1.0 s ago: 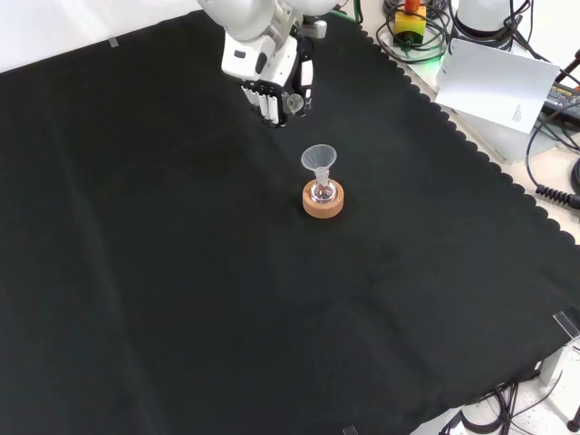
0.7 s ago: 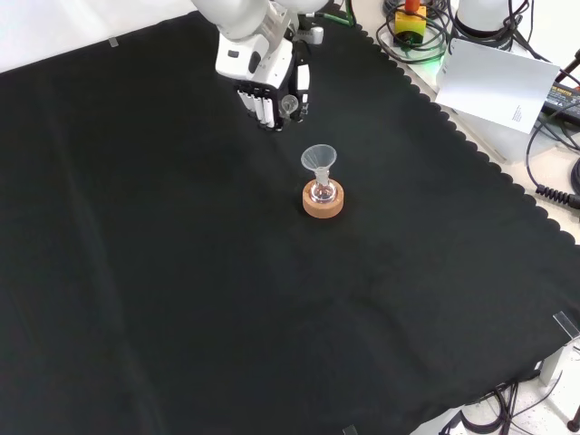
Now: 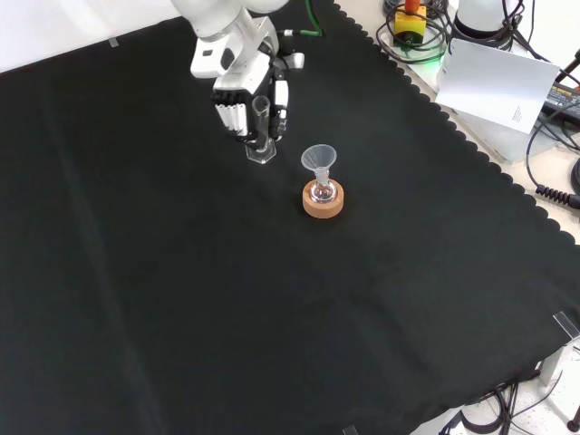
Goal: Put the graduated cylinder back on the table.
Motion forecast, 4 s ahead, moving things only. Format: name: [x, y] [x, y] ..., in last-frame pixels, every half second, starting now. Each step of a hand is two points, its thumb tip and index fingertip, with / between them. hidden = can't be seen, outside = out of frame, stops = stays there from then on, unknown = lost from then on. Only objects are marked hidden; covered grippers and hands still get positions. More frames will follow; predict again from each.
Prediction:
clear graduated cylinder: [261, 131] [242, 151] [231, 177] [226, 186] [225, 188] [224, 187] [221, 187] stops
five-fingered robot hand: [275, 137]/[250, 140] [256, 158]/[229, 160] [246, 182]/[220, 184] [240, 192]/[214, 189] [239, 194]/[211, 191] [239, 192]/[207, 192] [235, 189]/[193, 192] [231, 183]/[170, 188] [229, 179]/[159, 181]

